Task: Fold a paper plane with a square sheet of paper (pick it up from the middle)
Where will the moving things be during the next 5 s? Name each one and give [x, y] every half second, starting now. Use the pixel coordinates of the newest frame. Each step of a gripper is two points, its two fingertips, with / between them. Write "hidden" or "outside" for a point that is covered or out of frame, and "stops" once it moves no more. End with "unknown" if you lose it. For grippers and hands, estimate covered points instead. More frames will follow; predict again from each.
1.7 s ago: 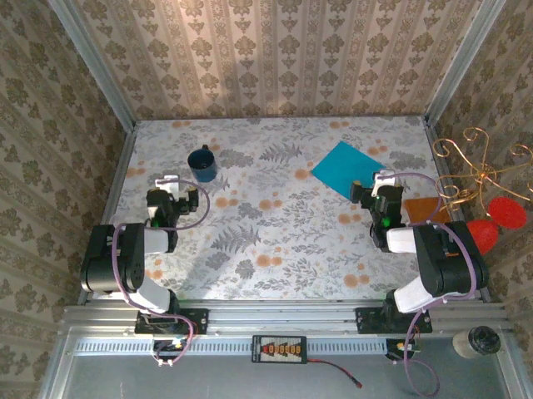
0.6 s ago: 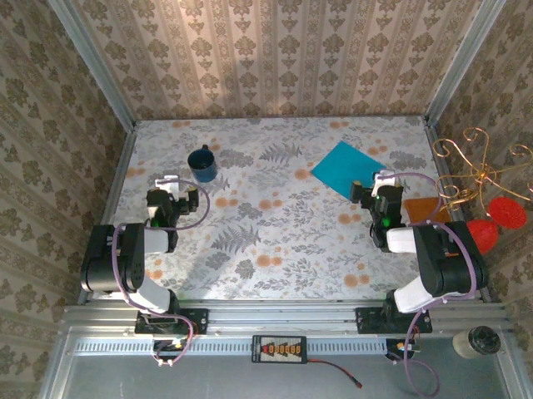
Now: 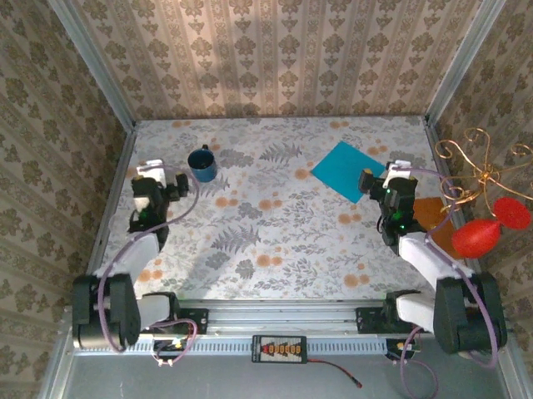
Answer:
teal square paper: [348, 171] [348, 171] [348, 171] [348, 172] [337, 175] [303, 199] [280, 219] [272, 226] [268, 226] [261, 227] [261, 227]
gold wire rack with wooden base: [464, 198] [466, 206] [467, 214] [469, 220] stops
red wine glass: [490, 229] [498, 234] [506, 239] [513, 243] stops
robot's left gripper: [148, 176]/[179, 173] [164, 190]/[189, 179] [179, 200]/[203, 190] [200, 209]/[225, 202] [207, 211]/[231, 204] [209, 215]/[233, 207] [212, 218]/[236, 210] [229, 220]/[253, 216] [231, 220]/[254, 216] [237, 221]/[262, 219] [248, 225]/[275, 226]
robot's right gripper: [372, 170]/[403, 176] [339, 176]/[368, 181] [321, 180]/[348, 186] [339, 162]/[352, 168] [330, 170]/[343, 176] [289, 199]/[303, 201] [263, 222]/[278, 224] [290, 206]/[305, 210] [283, 207]/[298, 207] [279, 206]/[297, 206] [309, 204]/[331, 210]

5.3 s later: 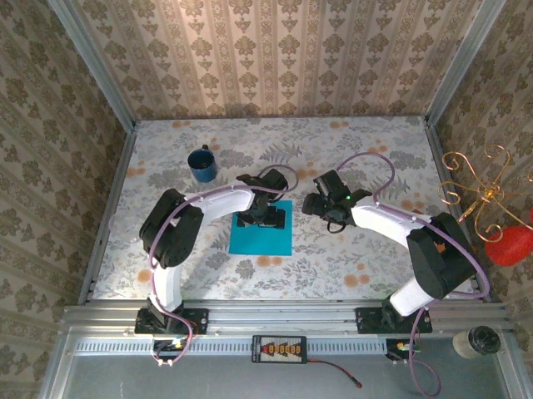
teal square paper: [261, 227] [261, 227] [260, 227] [261, 215] [270, 209] [278, 210] [270, 214] [262, 219] stops
robot's left gripper: [249, 224]/[276, 225] [248, 226]/[274, 228] [248, 226]/[272, 227] [253, 222]/[262, 222] [270, 201]/[276, 199] [270, 212]/[275, 209] [253, 220]/[259, 218] [252, 221]/[257, 220] [252, 221]/[257, 219] [236, 218]/[250, 212] [241, 225]/[258, 220]
robot's right gripper: [311, 205]/[334, 212] [312, 206]/[334, 213] [315, 209]/[336, 216] [315, 206]/[336, 213] [317, 201]/[336, 210] [313, 203]/[327, 212] [296, 213]/[308, 219] [273, 221]/[275, 221] [268, 226]/[269, 226] stops

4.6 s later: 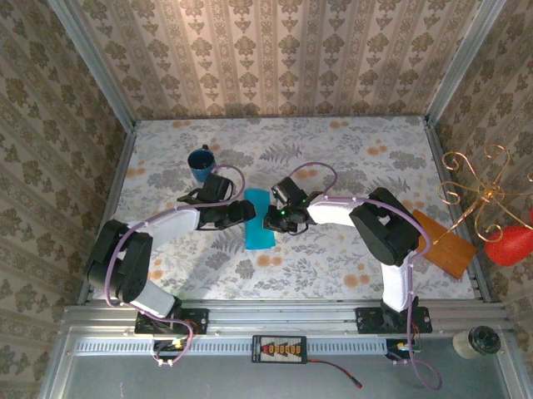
teal square paper: [259, 219] [258, 220] [257, 222] [255, 223] [255, 223] [255, 223] [255, 223] [255, 223] [255, 223] [260, 222] [269, 225]
robot's left gripper: [236, 220]/[252, 214] [241, 227]/[258, 222] [241, 227]/[251, 225] [241, 227]/[249, 226] [241, 228]/[249, 227] [241, 228]/[250, 228] [241, 228]/[250, 228] [241, 228]/[250, 228] [241, 228]/[250, 228] [238, 215]/[251, 213] [266, 220]/[267, 220]
robot's right gripper: [267, 226]/[270, 227] [267, 226]/[270, 227] [276, 208]/[281, 210] [279, 206]/[284, 209] [278, 208]/[283, 210] [278, 212]/[283, 214] [276, 215]/[281, 217] [265, 221]/[266, 222] [264, 224]/[264, 224] [272, 225]/[273, 225] [280, 228]/[281, 228]

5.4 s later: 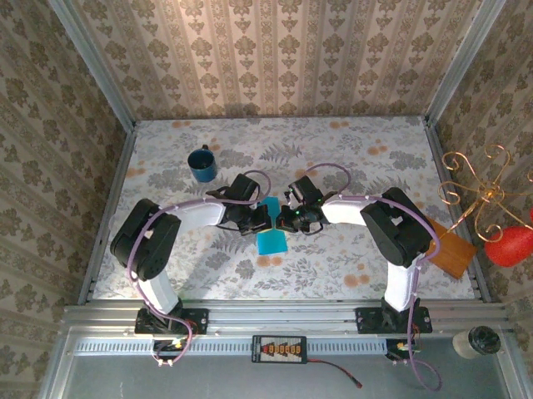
robot's left gripper: [270, 227]/[270, 227] [271, 230]/[271, 230] [262, 229]/[262, 229] [238, 225]/[238, 225] [269, 224]/[269, 224] [246, 218]/[246, 218] [266, 217]/[266, 217] [252, 207]/[252, 207] [264, 208]/[264, 208] [266, 206]/[266, 206] [250, 197]/[250, 197]

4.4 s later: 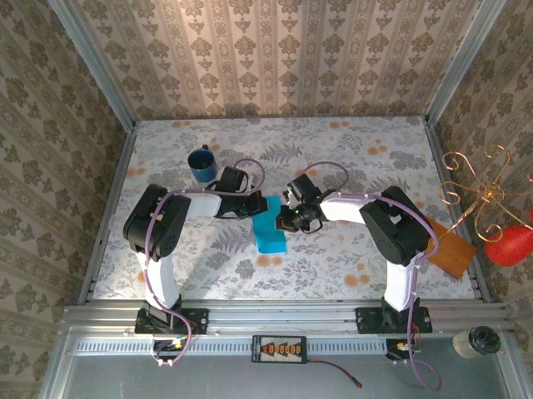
robot's left gripper: [267, 208]/[267, 208] [254, 199]/[254, 199] [245, 195]/[245, 195] [266, 228]/[266, 228] [268, 231]/[268, 231] [244, 239]/[244, 239] [266, 234]/[266, 234] [261, 240]/[261, 240] [252, 238]/[252, 238] [268, 240]/[268, 240] [263, 249]/[263, 249]

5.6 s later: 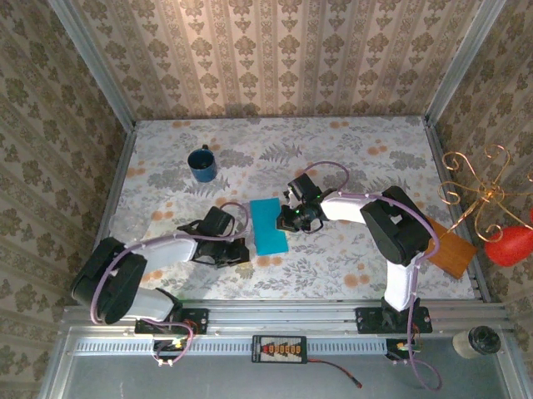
robot's left gripper: [249, 259]/[249, 259] [247, 234]/[253, 231] [268, 220]/[274, 217] [264, 219]/[269, 217] stops
robot's right gripper: [282, 229]/[283, 229] [289, 222]/[295, 223] [303, 231]/[315, 236] [299, 233]/[307, 236] [290, 241]/[296, 244] [289, 244]/[294, 247] [286, 246]/[291, 248] [288, 243]/[289, 244] [291, 245]/[292, 245] [284, 237]/[284, 238] [272, 231]/[273, 231]

